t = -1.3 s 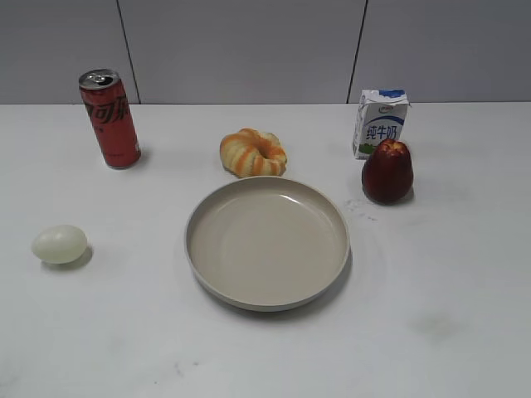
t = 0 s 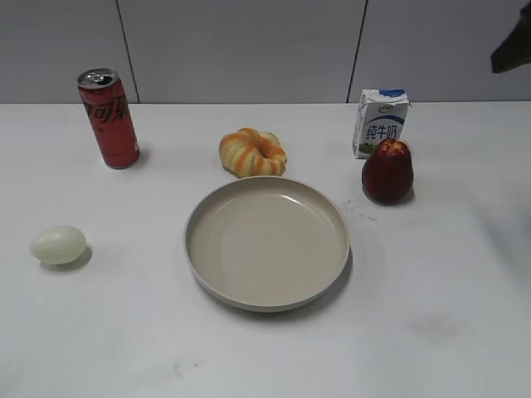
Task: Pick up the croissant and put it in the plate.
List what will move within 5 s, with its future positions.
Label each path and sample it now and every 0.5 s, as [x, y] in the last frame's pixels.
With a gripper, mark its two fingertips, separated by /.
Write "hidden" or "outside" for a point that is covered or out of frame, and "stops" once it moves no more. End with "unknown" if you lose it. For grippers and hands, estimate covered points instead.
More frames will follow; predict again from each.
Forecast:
orange-striped croissant: [253, 153] [253, 153] [253, 153] [253, 153] [253, 154] [260, 137] [253, 148] [249, 174] [274, 226] [284, 240] [286, 241]
robot's right gripper: [487, 56]/[529, 62] [303, 69]/[335, 67] [215, 123]/[247, 116] [220, 146]/[251, 139] [227, 172]/[250, 166] [240, 160]/[247, 158] [258, 45]/[267, 44] [227, 197]/[236, 193] [245, 255]/[267, 244] [229, 252]/[272, 231] [259, 123]/[300, 110]

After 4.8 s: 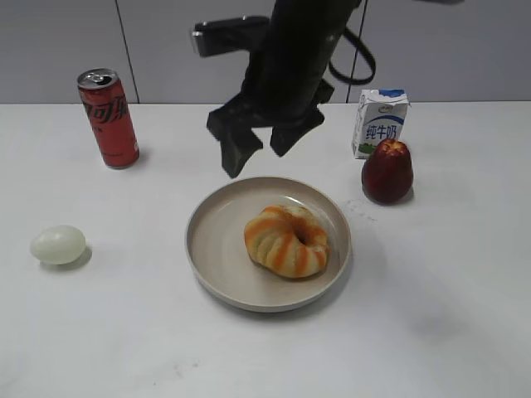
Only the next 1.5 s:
robot's right gripper: [222, 174]/[265, 158] [370, 73]/[412, 70] [524, 106]/outside outside

